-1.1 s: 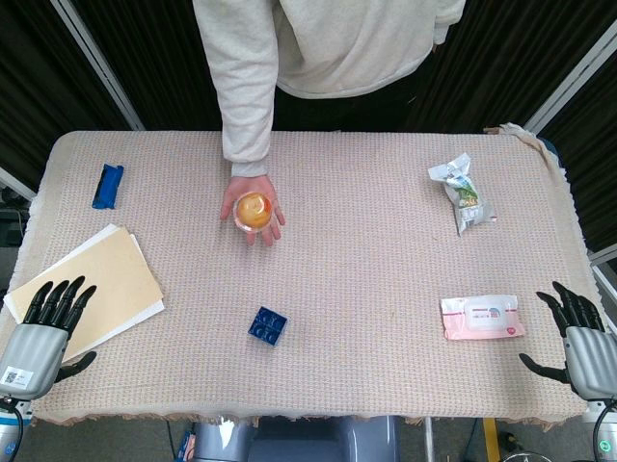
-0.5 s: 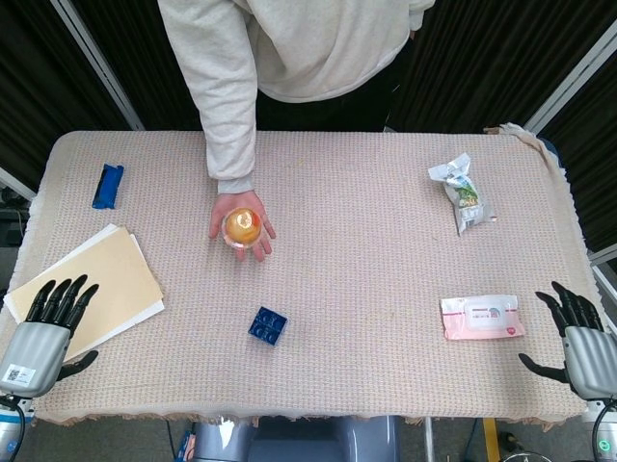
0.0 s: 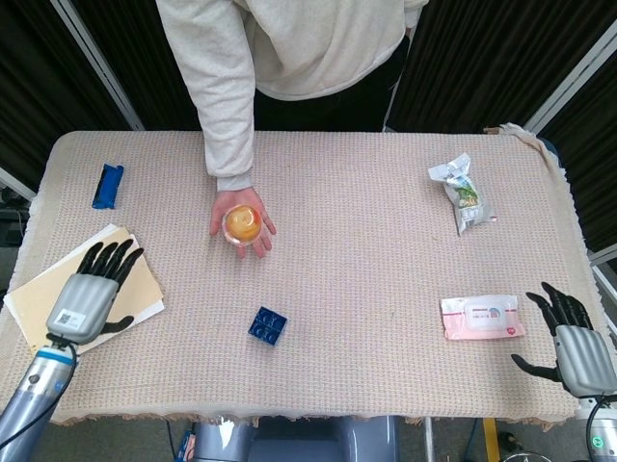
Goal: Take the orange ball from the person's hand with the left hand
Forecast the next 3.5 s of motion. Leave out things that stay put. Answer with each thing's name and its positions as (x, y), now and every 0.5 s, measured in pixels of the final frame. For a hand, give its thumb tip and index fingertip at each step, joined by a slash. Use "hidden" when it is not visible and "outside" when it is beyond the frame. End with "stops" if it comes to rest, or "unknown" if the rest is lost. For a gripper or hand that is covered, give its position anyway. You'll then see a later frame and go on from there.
orange ball in clear wrap: (242, 223) (242, 222) (243, 222) (249, 220) (238, 240) (208, 277) (172, 319) (181, 327)
left robot hand: (132, 319)/(143, 249) (194, 263)/(207, 201) (240, 242)/(248, 193) (256, 236)/(263, 193) (242, 257)/(250, 217) (208, 296)/(218, 260) (171, 337)/(183, 298) (176, 350)/(196, 290)
right robot hand: (512, 355)/(526, 294) (514, 356)/(529, 295) (516, 356)/(533, 295) (518, 355)/(536, 294) (521, 355)/(539, 294) (524, 355)/(543, 294) (527, 354)/(547, 294) (530, 355)/(550, 295)

